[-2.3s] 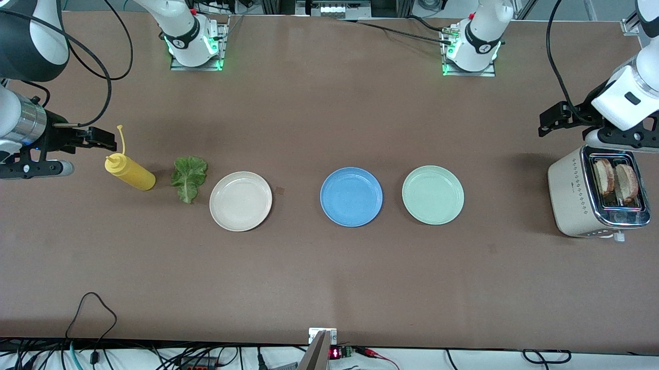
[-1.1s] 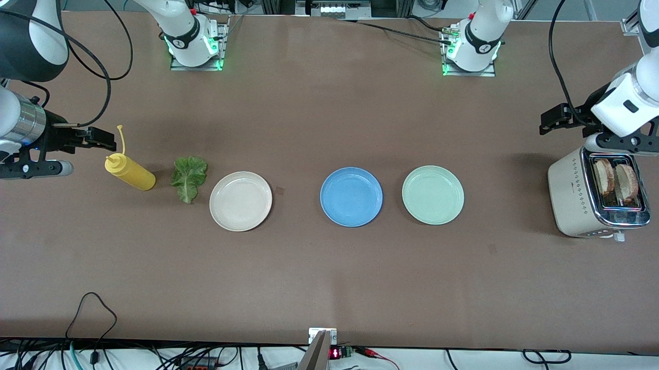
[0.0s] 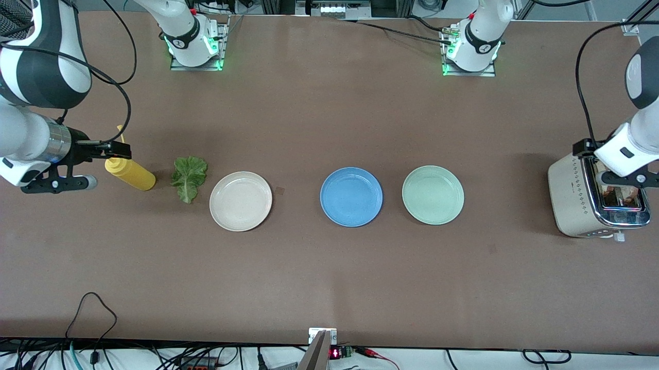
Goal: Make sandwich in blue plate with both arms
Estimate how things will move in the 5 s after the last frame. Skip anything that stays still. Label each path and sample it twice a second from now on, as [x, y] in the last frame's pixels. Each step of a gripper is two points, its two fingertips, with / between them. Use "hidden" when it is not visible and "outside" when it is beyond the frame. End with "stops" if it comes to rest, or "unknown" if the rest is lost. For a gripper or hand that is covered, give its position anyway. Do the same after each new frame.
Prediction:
bread slice: [601, 179] [601, 179] [601, 179] [591, 176] [564, 169] [517, 167] [438, 171] [381, 184] [357, 195] [354, 196] [352, 198]
green lettuce leaf: [188, 178] [188, 178] [188, 178] [188, 178] [188, 178] [188, 178] [188, 177] [190, 176] [191, 174] [195, 173] [204, 170]
robot's left gripper: [580, 156]/[623, 157] [591, 169]/[618, 171] [593, 170]/[608, 170] [602, 171]/[605, 171] [599, 164]/[603, 164] [531, 149]/[534, 151] [439, 150]/[441, 152] [384, 181]/[385, 182] [367, 186]/[368, 187] [361, 187]/[362, 188] [357, 185]/[364, 192]
robot's right gripper: [92, 158]/[128, 156] [98, 155]/[134, 152] [120, 167]/[153, 164] [153, 179]/[182, 174] [161, 181]/[189, 176] [166, 188]/[193, 184] [167, 191]/[194, 187] [174, 192]/[193, 189] [182, 192]/[187, 191] [182, 193]/[183, 192] [178, 188]/[179, 188]

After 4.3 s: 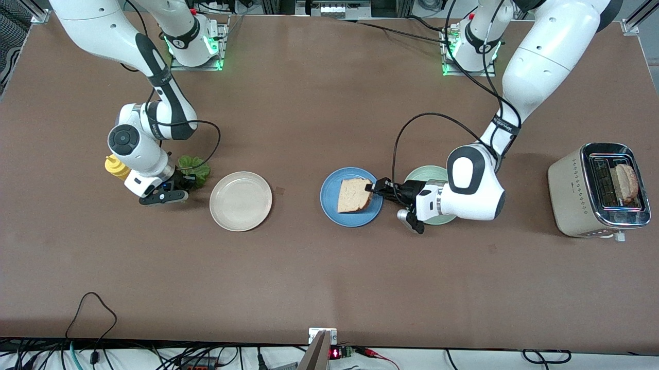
green lettuce leaf: [192, 174] [200, 171] [215, 169] [261, 174] [306, 179] [348, 184] [353, 190] stops
robot's left gripper: [365, 188]/[366, 189] [354, 184]/[358, 187] [371, 184]/[383, 197] [417, 173]/[433, 192] [470, 170]/[496, 191] [526, 174]/[564, 191] [536, 179]/[577, 186] stops
robot's right gripper: [183, 192]/[185, 192] [176, 192]/[177, 192] [202, 183]/[204, 183] [265, 173]/[266, 173] [314, 179]/[315, 180] [330, 188]/[331, 189] [336, 192]/[338, 194] [334, 187]/[344, 203] [317, 182]/[331, 205] [259, 154]/[283, 173] [177, 125]/[208, 134]

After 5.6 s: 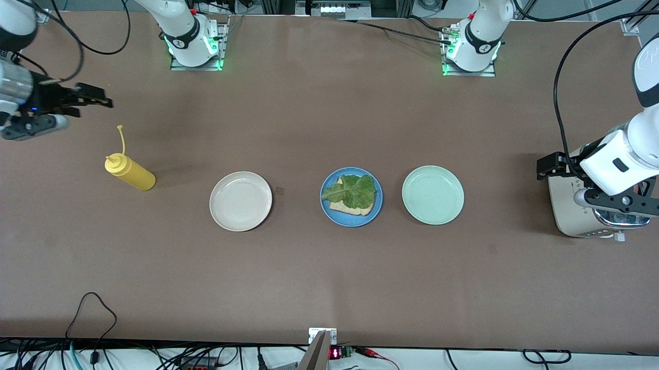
yellow squeeze bottle: [130, 172] [130, 172] [130, 172] [130, 172] [130, 172] [130, 172] [133, 173] [146, 180] [177, 191] [228, 188] [271, 173]
robot's right gripper: [78, 114]/[108, 105] [41, 139]/[67, 117] [60, 164]/[78, 138] [97, 175]/[109, 149] [113, 181]/[123, 156] [124, 186]/[133, 161] [140, 190]/[148, 165] [157, 193]/[161, 176] [175, 207]/[179, 192] [221, 206]/[225, 190] [268, 184]/[270, 170]

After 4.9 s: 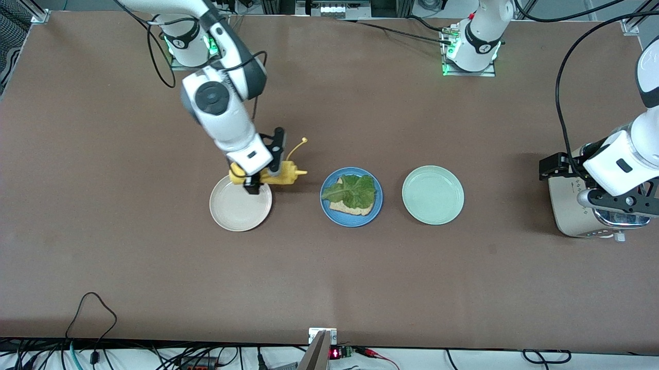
yellow squeeze bottle: [266, 173] [296, 174] [282, 176] [264, 178] [234, 179] [181, 175] [143, 170] [114, 166] [118, 166] [122, 166] [117, 169]
robot's left gripper: [541, 177]/[584, 183] [542, 177]/[584, 183] [542, 177]/[584, 183] [542, 177]/[584, 183] [544, 177]/[587, 183] [554, 173]/[596, 177] [587, 168]/[629, 167] [609, 181]/[650, 181] [611, 184]/[646, 186] [617, 180]/[629, 181] [624, 177]/[628, 177]
robot's right gripper: [260, 188]/[263, 173] [291, 186]/[292, 172] [299, 190]/[300, 176] [274, 199]/[278, 185] [227, 191]/[233, 175] [175, 188]/[179, 171] [149, 186]/[150, 169] [130, 179]/[131, 165] [135, 175]/[136, 162] [138, 174]/[139, 161] [130, 181]/[133, 159]

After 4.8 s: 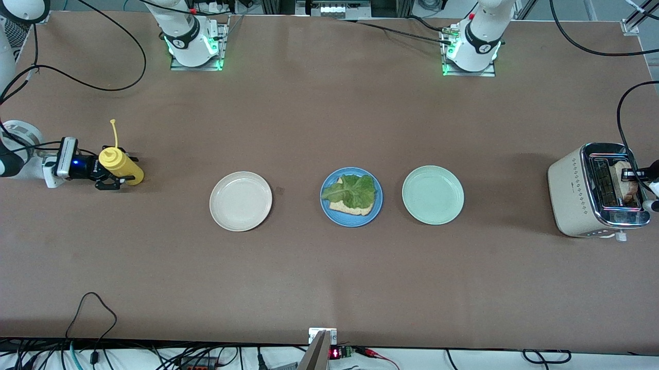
bread slice: [623, 183] [626, 177] [600, 163] [532, 145] [443, 151] [382, 165] [356, 178] [348, 183] [349, 185] [351, 187] [355, 190]
yellow squeeze bottle: [120, 166] [111, 174] stops
robot's left gripper: [623, 178]/[627, 178] [626, 171]/[630, 171] [607, 152]/[612, 153] [541, 129]/[544, 130] [453, 142]/[456, 143] [392, 163]/[394, 164] [365, 173]/[366, 174] [358, 180]/[359, 181] [359, 181]/[362, 184] [368, 170]/[378, 184] [397, 164]/[409, 181]
robot's right gripper: [136, 177]/[138, 160] [98, 193]/[105, 167] [56, 195]/[67, 166] [8, 188]/[22, 154] outside/[13, 137] [48, 153]/[80, 122] [94, 145]/[131, 133] [87, 142]/[124, 138] [62, 144]/[102, 143] [73, 138]/[112, 137] [73, 136]/[111, 135]

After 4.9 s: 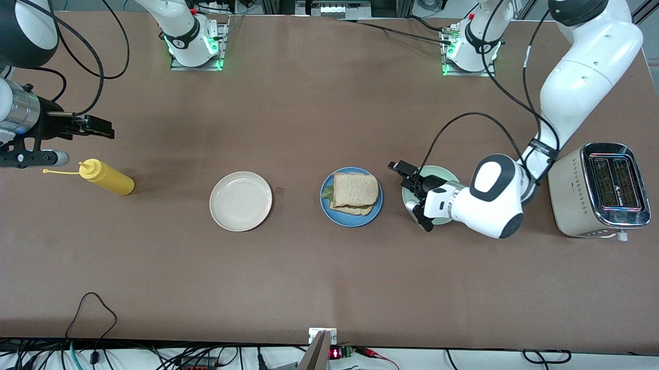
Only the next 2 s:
robot's left gripper: [390, 165]/[402, 181] [437, 160]/[454, 179] [463, 143]/[491, 161] [491, 143]/[527, 159] [529, 148]/[569, 156]

